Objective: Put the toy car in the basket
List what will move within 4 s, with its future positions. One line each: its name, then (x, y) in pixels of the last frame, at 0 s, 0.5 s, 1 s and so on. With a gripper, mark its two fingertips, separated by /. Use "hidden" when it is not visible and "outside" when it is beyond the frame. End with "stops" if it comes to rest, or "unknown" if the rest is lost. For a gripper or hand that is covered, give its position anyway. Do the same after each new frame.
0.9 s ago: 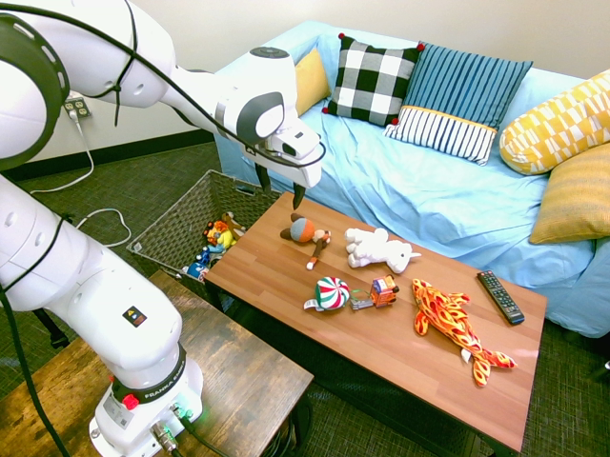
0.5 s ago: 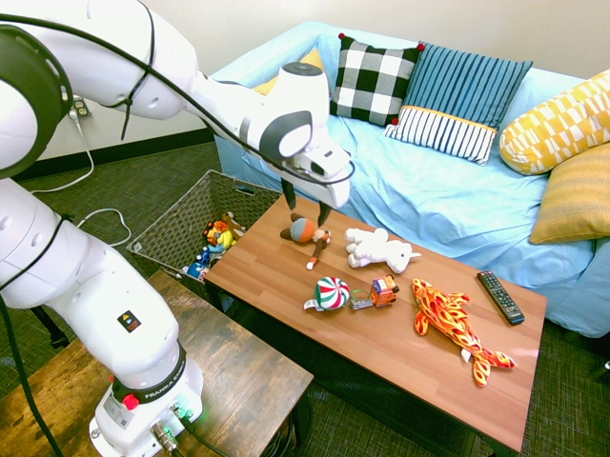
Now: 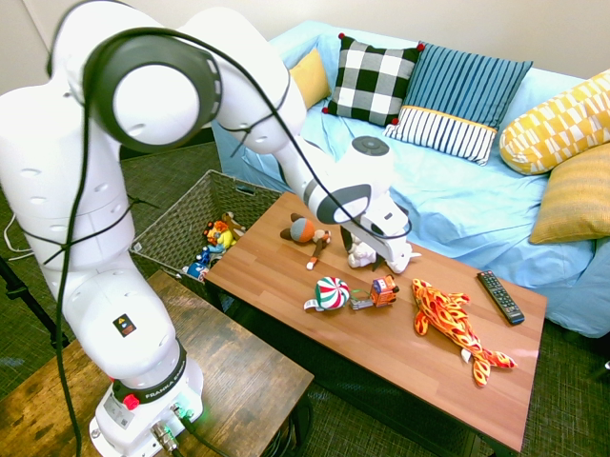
orange toy truck: (378, 293) (378, 293) (378, 293) (380, 293) (384, 256) (345, 221) (278, 198) (235, 204) (226, 216)
gripper: (373, 266)/(350, 248) (388, 290)/(369, 268) (393, 297)/(374, 277) (390, 295)/(376, 280) (396, 271)/(385, 261) (350, 169)/(337, 168) (252, 165)/(241, 167) (236, 195)/(225, 198) (230, 213)/(219, 217)

